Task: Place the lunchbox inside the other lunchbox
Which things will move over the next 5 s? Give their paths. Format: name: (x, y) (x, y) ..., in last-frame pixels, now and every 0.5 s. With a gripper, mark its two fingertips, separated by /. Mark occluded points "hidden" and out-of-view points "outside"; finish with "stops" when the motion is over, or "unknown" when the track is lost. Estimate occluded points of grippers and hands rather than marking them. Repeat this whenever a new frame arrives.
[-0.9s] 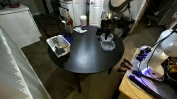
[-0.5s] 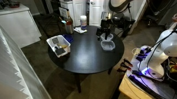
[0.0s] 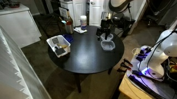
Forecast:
black robot gripper: (99, 40)/(106, 39) (98, 38)/(105, 36) (100, 36)/(107, 34) (101, 36)/(107, 33) (101, 36)/(107, 33) (101, 38)/(106, 35) (101, 41)/(106, 38) (101, 44)/(105, 41) (100, 46)/(105, 43) (101, 46)/(104, 44) (102, 45)/(103, 44)

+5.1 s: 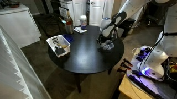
clear plastic lunchbox: (107, 45) (109, 43) (112, 39) (114, 35) (112, 32) (109, 33) (107, 34) (106, 36) (104, 37) stops
clear plastic lunchbox: (107, 37) (107, 37) (107, 37) (107, 37) (107, 37) (107, 37) (106, 38) (105, 38) (104, 38) stops
black robot gripper: (102, 45)/(103, 44) (104, 43)/(105, 43) (107, 40)/(108, 39) (108, 36)/(109, 35) (107, 33)/(108, 32) (104, 34)/(105, 33) (103, 35)/(104, 35) (101, 37)/(102, 36) (99, 39)/(102, 37) (99, 41)/(104, 38) (98, 43)/(104, 39)

